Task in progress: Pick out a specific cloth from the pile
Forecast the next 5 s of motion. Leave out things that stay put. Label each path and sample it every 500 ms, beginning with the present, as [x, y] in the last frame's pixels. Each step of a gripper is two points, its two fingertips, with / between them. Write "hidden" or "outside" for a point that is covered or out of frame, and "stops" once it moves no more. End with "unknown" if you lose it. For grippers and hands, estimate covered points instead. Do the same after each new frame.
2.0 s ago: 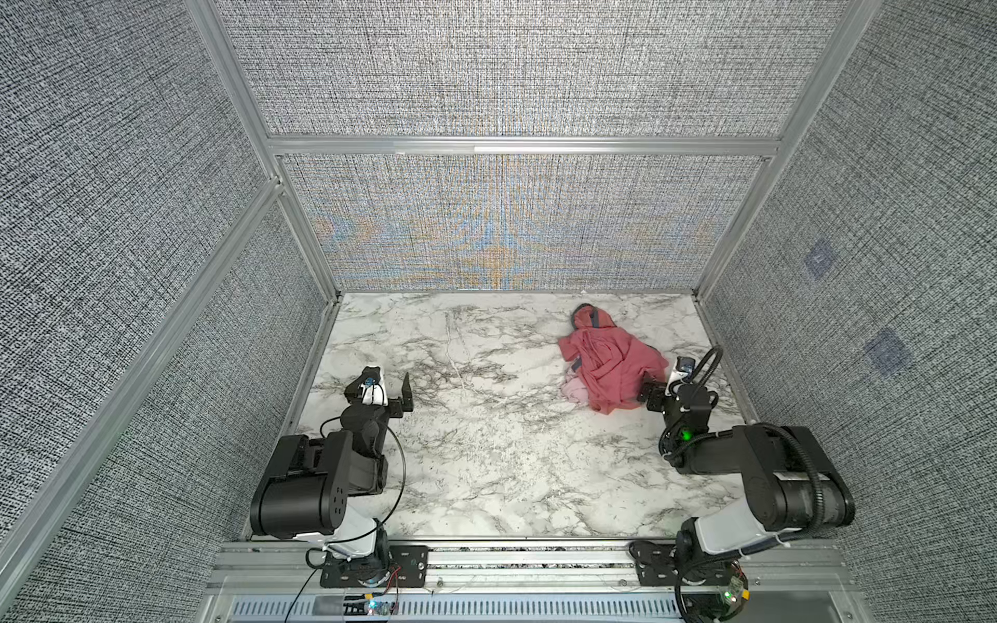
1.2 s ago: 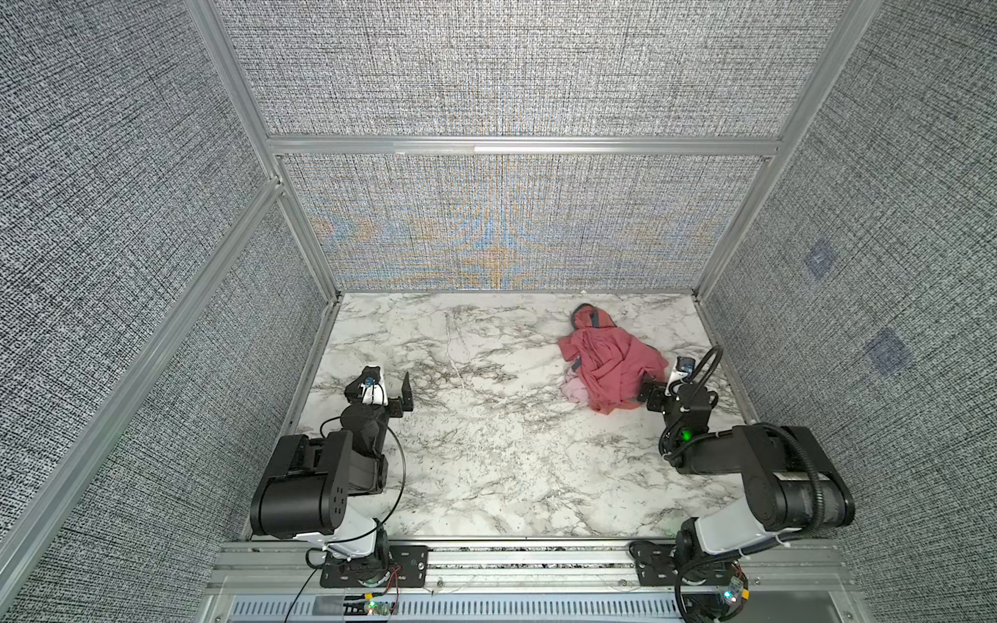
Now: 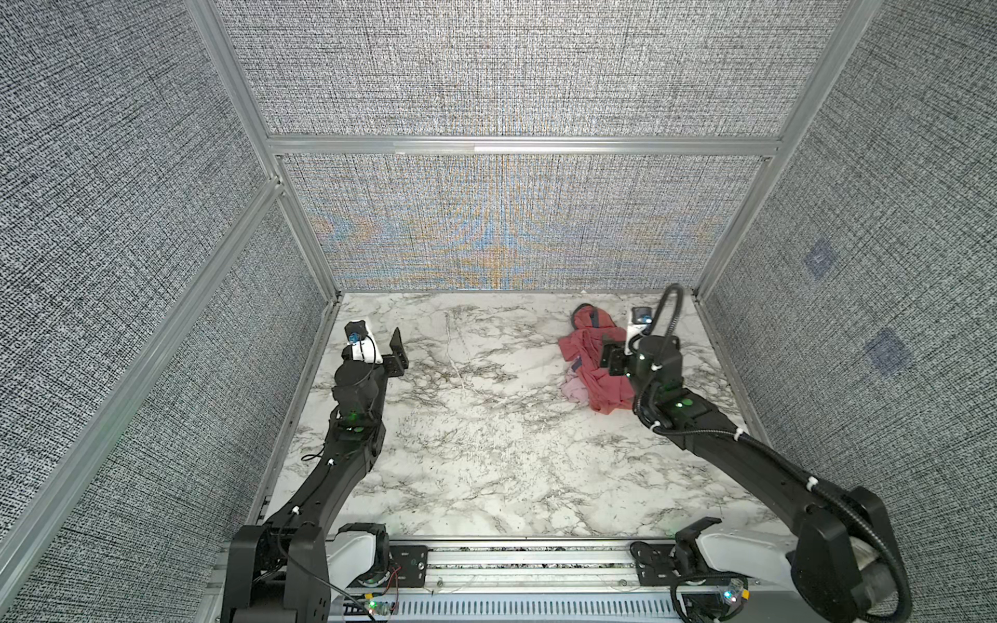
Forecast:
light pink cloth: [594, 378] hidden hidden hidden [597, 377] [606, 369] [605, 345] [547, 357] [489, 379] [426, 418] [414, 425]
red cloth with gray trim: [611, 360] [611, 360] [611, 360] [611, 359] [612, 358] [620, 362] [624, 380] stops
robot's left gripper: [366, 334]/[397, 330] [378, 344]/[407, 338] [379, 346]/[408, 340] [377, 344]/[407, 338] [377, 347]/[407, 341] [376, 343]/[406, 337] [375, 340]/[405, 334] [361, 328]/[394, 320] [335, 338]/[375, 327] [324, 348]/[367, 335] [373, 350]/[405, 345]
robot's right gripper: [603, 336]/[638, 334] [562, 378]/[579, 375] [564, 385]/[579, 384] [575, 384]/[576, 384] [592, 355]/[592, 355] [635, 319]/[635, 319] [622, 282]/[622, 282] [557, 280]/[557, 280] [475, 317]/[476, 317] [381, 370]/[391, 360] [447, 368]/[465, 356]

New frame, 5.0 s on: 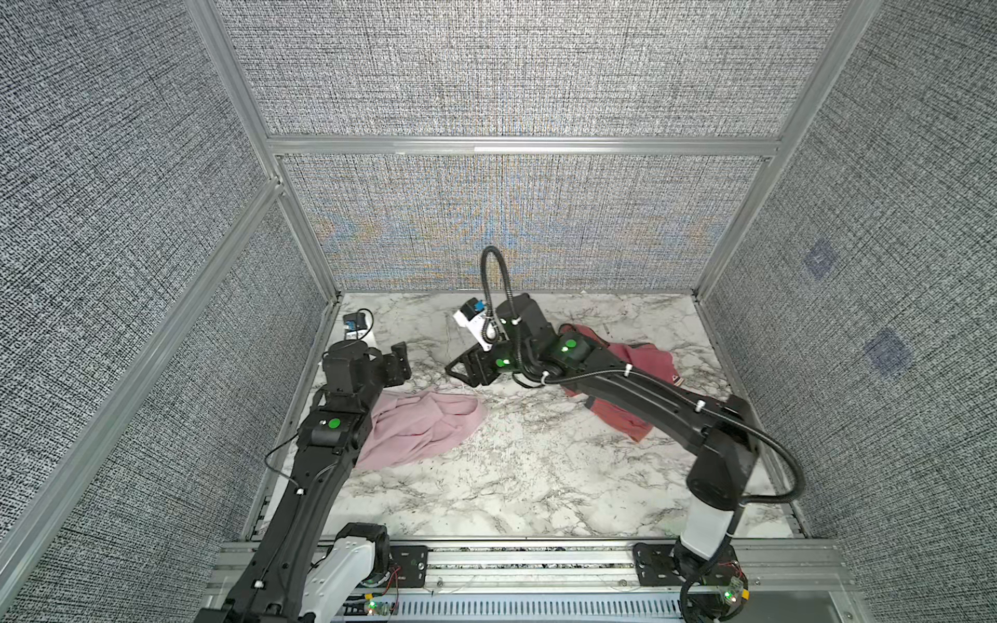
light pink cloth: [414, 425] [414, 425] [414, 425] [415, 425] [423, 422] [450, 411] [463, 401] [474, 398] [463, 413] stops
robot's left gripper: [373, 350]/[405, 344] [445, 399]/[470, 400] [464, 411]/[487, 413] [475, 410]/[482, 411] [490, 363]/[491, 363] [494, 333]/[496, 334] [519, 306]/[520, 306] [474, 306]/[475, 306] [423, 375]/[424, 375] [408, 426]/[410, 425] [402, 435]/[418, 424]
robot's right gripper: [447, 368]/[464, 356] [540, 358]/[562, 354] [539, 358]/[560, 355] [540, 356]/[561, 354] [541, 353]/[562, 350] [542, 352]/[563, 349] [543, 350]/[564, 348] [542, 349]/[563, 346] [536, 351]/[556, 348] stops

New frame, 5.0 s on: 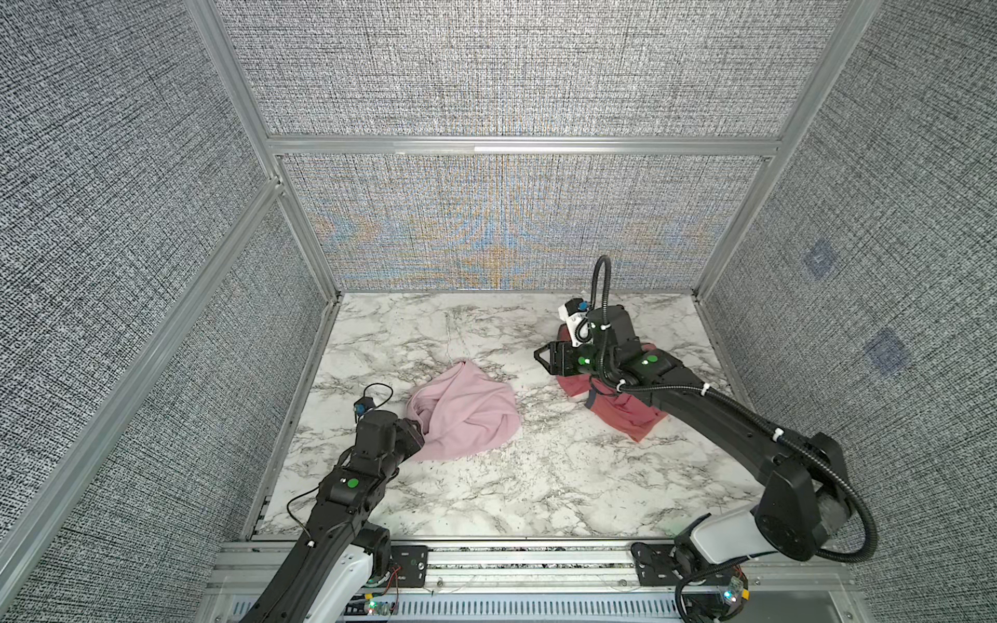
light pink cloth: [463, 413] [463, 413] [463, 413] [463, 413] [463, 413] [463, 413] [466, 411] [483, 400] stops
robot's left gripper: [402, 435]/[418, 424] [435, 390]/[453, 386] [492, 369]/[509, 370] [507, 381]/[523, 384] [504, 387]/[520, 390] [502, 390]/[515, 393] [510, 372]/[512, 372] [507, 330]/[509, 330] [466, 372]/[468, 372] [454, 419]/[456, 418] [457, 442]/[459, 442]
robot's right gripper: [535, 354]/[555, 352] [543, 355]/[564, 353] [562, 358]/[585, 356] [574, 361]/[596, 359] [572, 361]/[595, 360] [573, 361]/[596, 359] [573, 360]/[595, 359] [572, 360]/[594, 358] [568, 357]/[590, 356] stops

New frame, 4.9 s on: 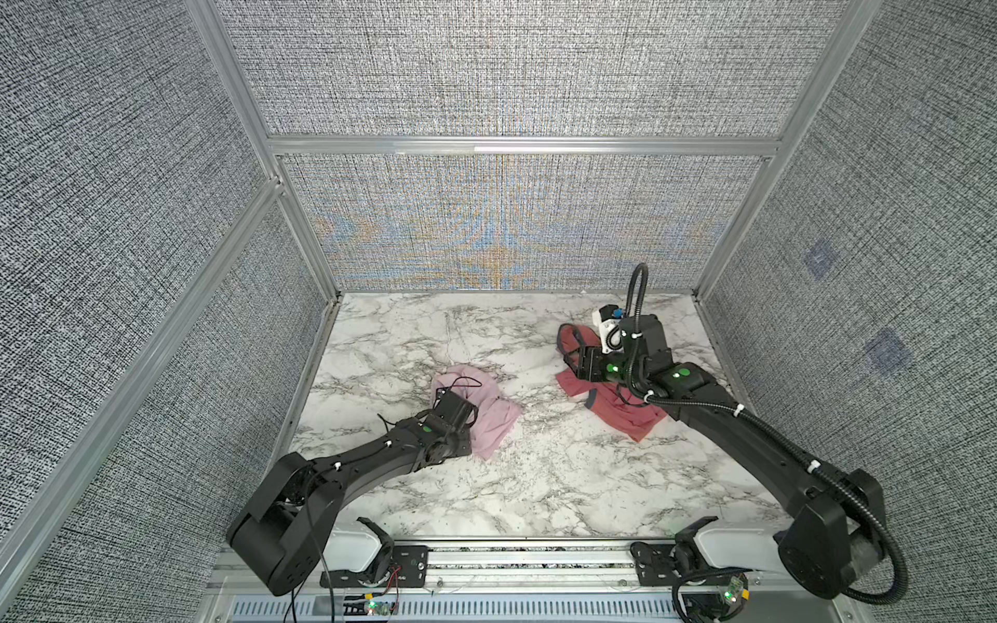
light pink cloth: [478, 407] [478, 407] [478, 408] [478, 408] [470, 407] [436, 397] [406, 384] [391, 377] stops
robot's left gripper: [456, 441]/[458, 441] [452, 438]/[469, 435] [450, 412]/[468, 410] [480, 399]/[496, 399] [472, 405]/[486, 403] [427, 380]/[441, 374] [393, 367]/[406, 360] [386, 352]/[401, 346] [370, 350]/[394, 346] [369, 363]/[394, 360] [363, 373]/[389, 369]
robot's right gripper: [565, 357]/[586, 357] [565, 357]/[586, 357] [565, 357]/[586, 357] [568, 357]/[589, 357] [563, 354]/[585, 354] [564, 350]/[586, 351] [566, 347]/[588, 348] [584, 341]/[608, 341] [635, 362]/[667, 365] [659, 381]/[691, 388] [655, 383]/[686, 389]

